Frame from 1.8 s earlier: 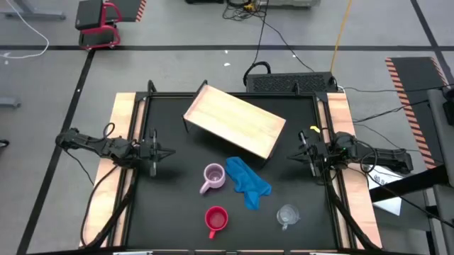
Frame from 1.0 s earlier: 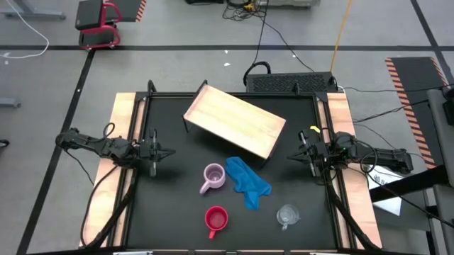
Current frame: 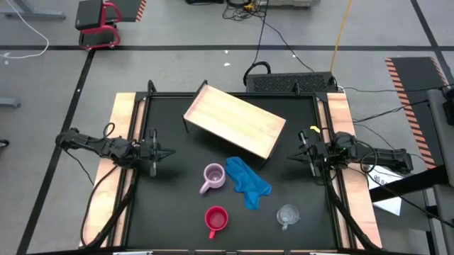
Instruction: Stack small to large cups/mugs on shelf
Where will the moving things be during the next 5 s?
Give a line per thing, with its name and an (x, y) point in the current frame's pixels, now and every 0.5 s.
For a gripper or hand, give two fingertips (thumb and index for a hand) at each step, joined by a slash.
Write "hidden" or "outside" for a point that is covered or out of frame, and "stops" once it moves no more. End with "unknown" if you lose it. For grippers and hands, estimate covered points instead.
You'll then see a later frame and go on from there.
left gripper: (175, 152)/(175, 151) (175, 152)/(175, 151) (175, 152)/(175, 151) (175, 152)/(175, 150) (175, 151)/(175, 149) (172, 157)/(172, 155) (172, 159)/(173, 158) (170, 155)/(171, 153) (171, 151)/(171, 149) (192, 148)/(192, 147) (206, 152)/(206, 151)

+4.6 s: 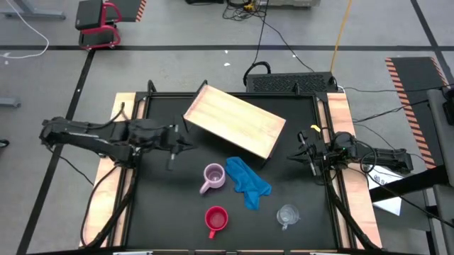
left gripper: (196, 147)/(196, 146) (208, 154)/(209, 152) (212, 157)/(214, 156) (211, 162)/(213, 160) (210, 166)/(212, 165) (211, 171)/(213, 169) (209, 172)/(214, 169) (208, 170)/(216, 164) stops

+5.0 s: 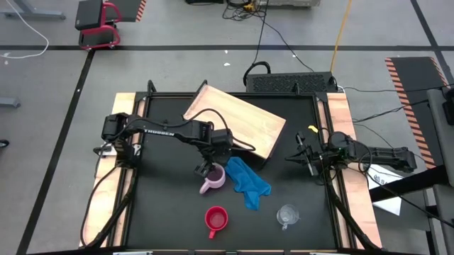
lilac ribbed mug: (214, 176) (214, 177) (212, 178) (216, 176) (219, 174) (219, 174) (219, 174) (219, 174) (217, 174) (210, 176) (205, 165)
left gripper: (211, 171)/(219, 164) (211, 171)/(216, 166) (209, 171)/(214, 167) (209, 167)/(213, 163) (210, 164)/(215, 158) (214, 165)/(222, 159) (216, 169)/(223, 161) (216, 169)/(223, 161) (217, 168)/(221, 163) (213, 167)/(216, 164) (206, 156)/(209, 152)

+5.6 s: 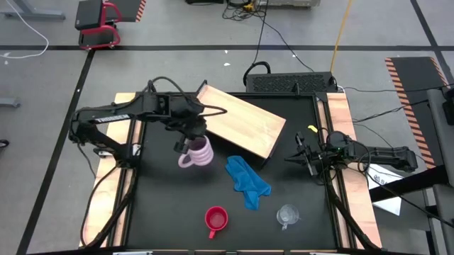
lilac ribbed mug: (198, 152) (184, 145) (171, 141) (171, 152) (184, 135) (193, 119) (199, 102) (206, 85) (205, 84) (205, 90) (205, 96)
left gripper: (197, 142)/(199, 139) (184, 133)/(187, 130) (170, 126)/(171, 123) (171, 136)/(172, 132) (178, 120)/(178, 117) (186, 104)/(186, 101) (194, 86)/(195, 84) (203, 69)/(203, 66) (205, 69)/(207, 67) (206, 76)/(208, 73) (207, 84)/(209, 81)
human hand: outside outside outside outside outside outside outside (153, 253)/(162, 247) (145, 251)/(155, 237) (152, 252)/(162, 238) (168, 254)/(177, 246)

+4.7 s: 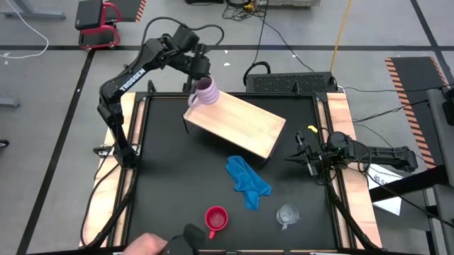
lilac ribbed mug: (205, 92) (204, 98) (205, 104) (206, 105) (206, 106) (207, 108) stops
left gripper: (206, 79)/(209, 76) (207, 87)/(209, 84) (209, 94)/(211, 91) (209, 95)/(211, 92) (210, 97)/(212, 94) (211, 98)/(213, 96) (211, 100)/(214, 96) (208, 103)/(215, 97) (204, 101)/(211, 94) (194, 92)/(200, 85) (188, 95)/(191, 90)
human hand: (160, 254)/(168, 243) (174, 254)/(182, 247) (177, 254)/(186, 249) outside outside outside outside outside outside outside outside

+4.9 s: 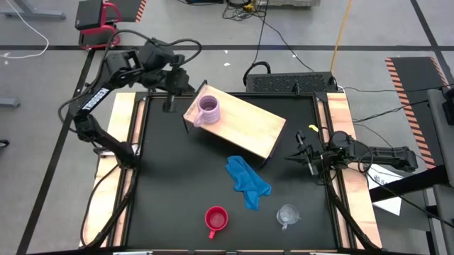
left gripper: (191, 94)/(194, 89) (177, 99)/(178, 96) (177, 114)/(177, 113) (177, 126)/(177, 125) (181, 140)/(181, 138) (184, 145)/(184, 144) (185, 150)/(185, 149) (185, 153)/(185, 151) (182, 158)/(182, 157) (179, 166)/(179, 165) (179, 171)/(179, 170)

